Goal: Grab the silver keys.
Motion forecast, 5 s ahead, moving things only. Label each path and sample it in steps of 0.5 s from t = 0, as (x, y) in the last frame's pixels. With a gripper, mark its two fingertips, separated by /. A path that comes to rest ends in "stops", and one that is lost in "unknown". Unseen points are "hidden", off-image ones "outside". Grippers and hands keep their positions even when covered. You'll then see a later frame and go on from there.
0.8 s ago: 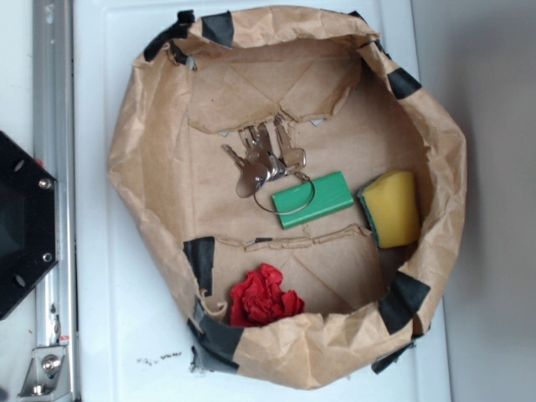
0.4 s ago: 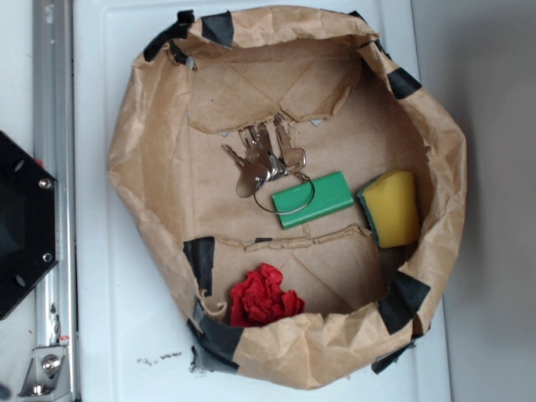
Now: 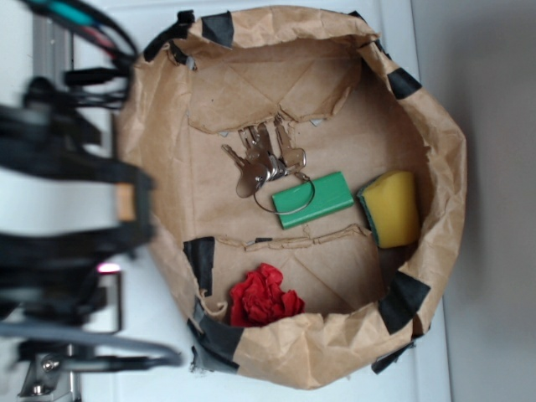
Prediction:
silver keys on wire ring: (267, 164) hidden hidden hidden hidden hidden (267, 164) (269, 163) (277, 159) (280, 157) hidden
black robot gripper: (151, 179)/(151, 231) (247, 166)/(247, 221) (277, 157)/(277, 217) (290, 149)/(290, 215) (298, 143)/(298, 213) (300, 141)/(301, 211) (302, 139)/(304, 210) (313, 134)/(316, 207) (322, 135)/(324, 201) (321, 140)/(323, 197) (310, 152)/(311, 187)

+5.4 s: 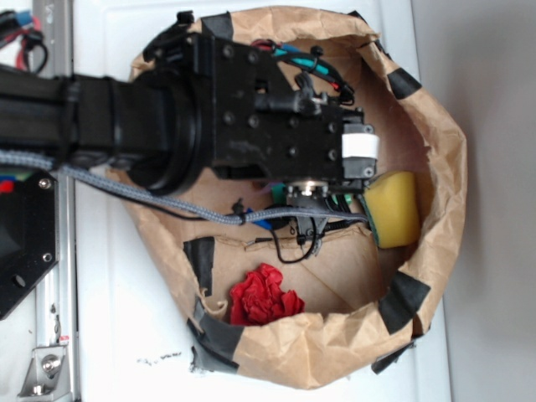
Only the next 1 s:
black robot gripper: (301, 162)/(302, 178) (267, 170)/(269, 185) (234, 164)/(237, 180)

